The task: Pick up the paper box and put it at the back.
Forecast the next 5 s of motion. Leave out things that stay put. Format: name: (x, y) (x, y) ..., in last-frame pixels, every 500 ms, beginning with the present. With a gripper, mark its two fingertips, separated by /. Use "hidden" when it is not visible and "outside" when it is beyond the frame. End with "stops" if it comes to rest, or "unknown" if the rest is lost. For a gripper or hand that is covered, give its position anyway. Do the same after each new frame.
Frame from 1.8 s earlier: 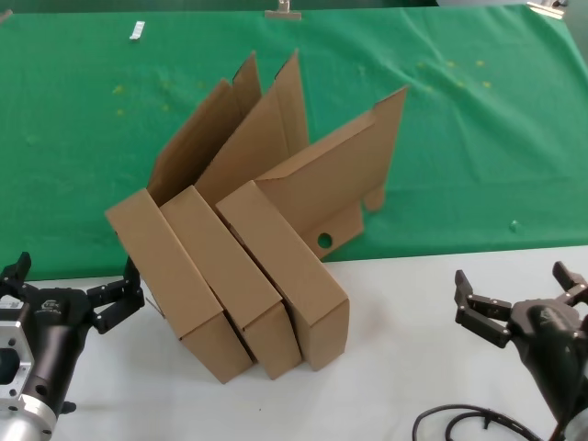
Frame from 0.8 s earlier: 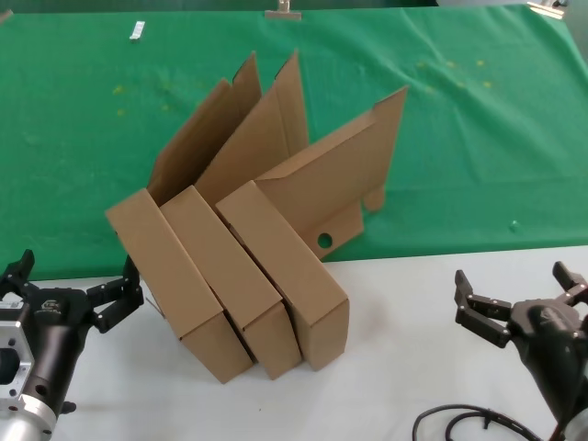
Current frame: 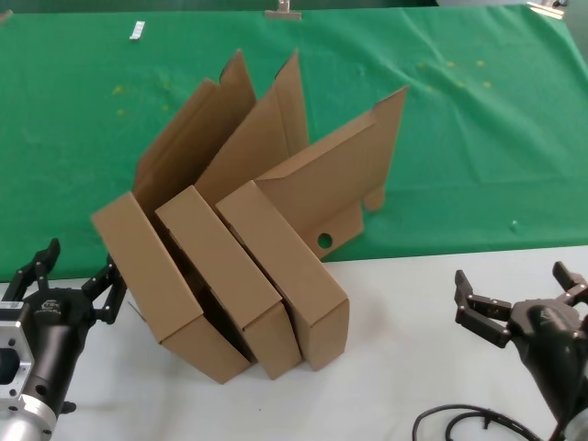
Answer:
brown cardboard box with open lid: (311, 223) (311, 223) (311, 223) (311, 223) (311, 223) (311, 223) (311, 223) (311, 223) (311, 223) (310, 224) (336, 228)
left gripper: (55, 241)/(113, 243) (75, 238)/(97, 238) (74, 238)/(98, 238) (73, 238)/(99, 239) (67, 239)/(103, 240) (45, 243)/(119, 245) (29, 251)/(130, 252) (27, 253)/(131, 254) stops
right gripper: (459, 272)/(557, 264) (459, 272)/(557, 264) (461, 268)/(559, 260) (463, 265)/(561, 256) (472, 280)/(566, 260) (494, 384)/(560, 306) (434, 439)/(435, 351) (376, 404)/(377, 316) (338, 377)/(342, 303) (332, 356)/(337, 315) (334, 343)/(340, 329)

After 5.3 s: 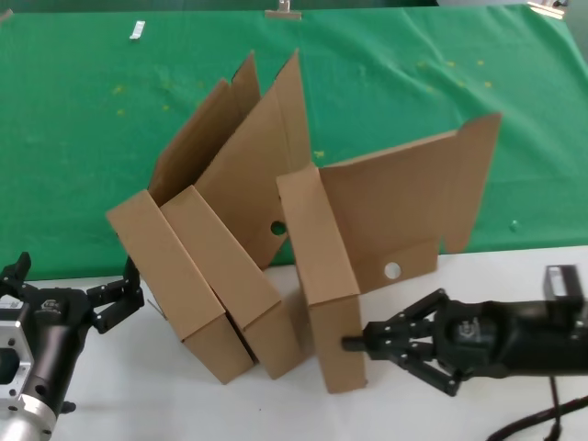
brown cardboard box with open lid: (377, 233) (501, 141) (569, 84) (575, 121) (535, 110) (515, 111) (515, 118) stops
right gripper: (343, 344)/(347, 339) (450, 229)/(455, 225) (564, 158)/(567, 154) (577, 202)/(577, 196) (533, 201)/(535, 193) (513, 195)/(513, 171) (498, 176)/(502, 121) (513, 58)/(581, 0) (573, 74)/(586, 74) (544, 112)/(586, 121) (503, 155)/(585, 169)

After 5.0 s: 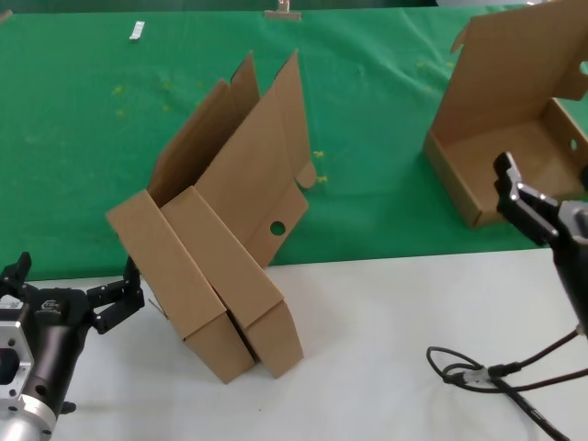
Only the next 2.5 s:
right gripper: (503, 155)/(585, 169) (482, 195)/(570, 201) (467, 230)/(560, 230) (460, 257)/(557, 252) (459, 268)/(557, 261) (459, 268)/(557, 261)

